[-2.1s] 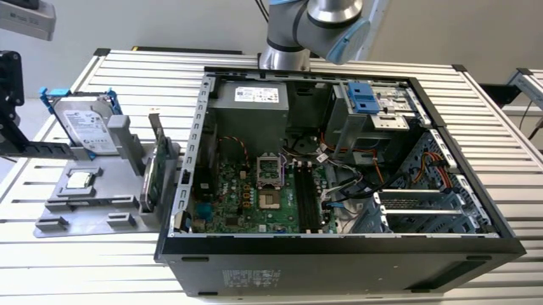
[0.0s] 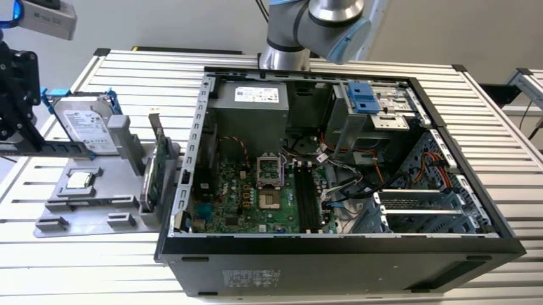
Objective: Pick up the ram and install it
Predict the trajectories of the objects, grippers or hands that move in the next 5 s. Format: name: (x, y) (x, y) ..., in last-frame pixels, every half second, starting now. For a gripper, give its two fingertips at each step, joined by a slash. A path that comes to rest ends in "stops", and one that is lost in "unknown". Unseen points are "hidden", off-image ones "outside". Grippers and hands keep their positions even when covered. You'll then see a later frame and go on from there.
RAM stick: (30, 148) (33, 148) (36, 148) (39, 148) (43, 148) (47, 148) (52, 148) (57, 148) (61, 148) (66, 148) (71, 148)
gripper: (32, 147)/(32, 147) (36, 146)/(36, 146) (40, 146)/(40, 146) (42, 146)/(42, 146) (46, 146)/(46, 146) (50, 146)/(50, 146) (54, 146)/(54, 146) (59, 146)/(59, 146) (64, 146)/(64, 146) (70, 147)/(70, 147) (75, 147)/(75, 147)

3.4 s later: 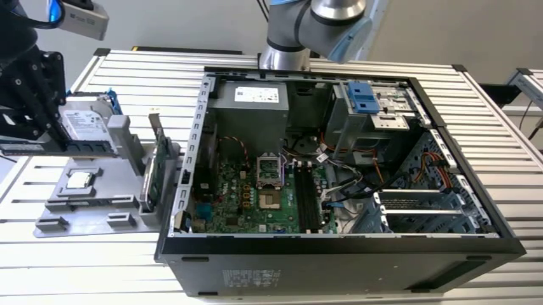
RAM stick: (56, 148) (61, 148) (65, 148) (70, 148) (74, 148) (79, 148) (84, 148) (88, 148) (93, 148) (98, 148) (103, 148)
gripper: (58, 146)/(58, 146) (63, 146)/(63, 146) (69, 147)/(69, 147) (74, 147)/(74, 147) (79, 147)/(79, 147) (84, 147)/(84, 147) (89, 147)/(89, 147) (93, 147)/(93, 147) (98, 147)/(98, 147) (102, 147)/(102, 147) (108, 147)/(108, 147)

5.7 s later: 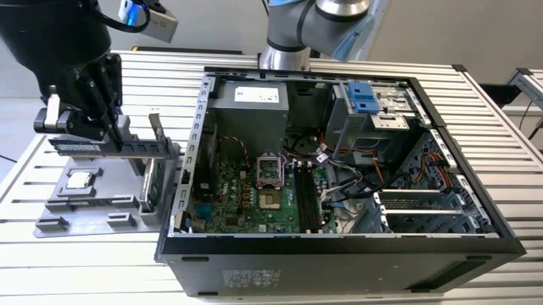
RAM stick: (109, 148) (113, 148) (117, 148) (120, 148) (125, 148) (130, 148) (135, 148) (141, 148) (147, 148) (153, 148) (160, 148)
gripper: (113, 147)/(113, 147) (117, 147)/(117, 147) (121, 147)/(121, 147) (125, 147)/(125, 147) (129, 147)/(129, 147) (134, 147)/(134, 147) (141, 147)/(141, 147) (148, 147)/(148, 147) (154, 147)/(154, 147) (160, 147)/(160, 147) (167, 147)/(167, 147)

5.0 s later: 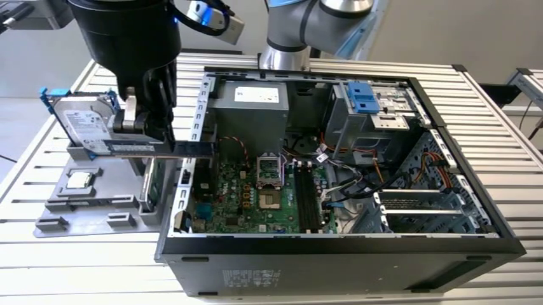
RAM stick: (160, 148) (165, 148) (171, 149) (176, 149) (182, 149) (188, 149) (194, 149) (199, 149) (205, 149) (210, 149) (215, 149)
gripper: (167, 147)/(167, 147) (173, 147)/(173, 147) (179, 147)/(179, 147) (185, 147)/(185, 147) (190, 147)/(190, 147) (196, 147)/(196, 147) (201, 147)/(201, 147) (206, 148)/(206, 148) (211, 148)/(211, 148) (216, 148)/(216, 148) (221, 148)/(221, 148)

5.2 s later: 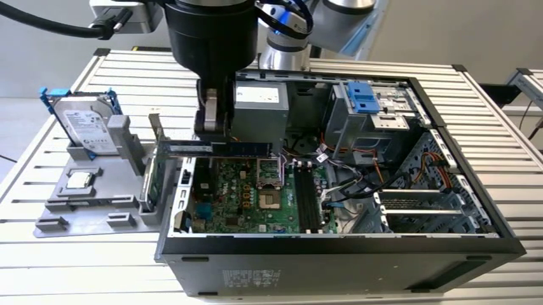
RAM stick: (217, 149) (221, 149) (226, 149) (230, 149) (234, 149) (238, 149) (242, 149) (246, 149) (249, 149) (254, 149) (258, 149)
gripper: (223, 148)/(223, 148) (228, 148)/(228, 148) (232, 148)/(232, 148) (236, 148)/(236, 148) (240, 148)/(240, 148) (244, 148)/(244, 148) (248, 148)/(248, 148) (252, 148)/(252, 148) (256, 148)/(256, 148) (260, 148)/(260, 148) (264, 148)/(264, 148)

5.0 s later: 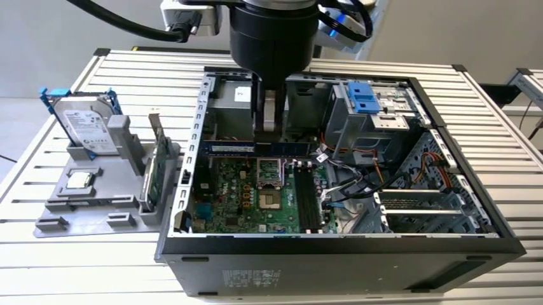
RAM stick: (258, 149) (262, 149) (266, 149) (270, 149) (274, 149) (279, 149) (283, 149) (288, 149) (292, 149) (298, 149) (302, 149)
gripper: (264, 148)/(264, 148) (268, 148)/(268, 148) (272, 148)/(272, 148) (277, 148)/(277, 148) (281, 148)/(281, 148) (285, 148)/(285, 148) (289, 148)/(289, 148) (294, 148)/(294, 148) (298, 148)/(298, 148) (303, 148)/(303, 148) (310, 148)/(310, 148)

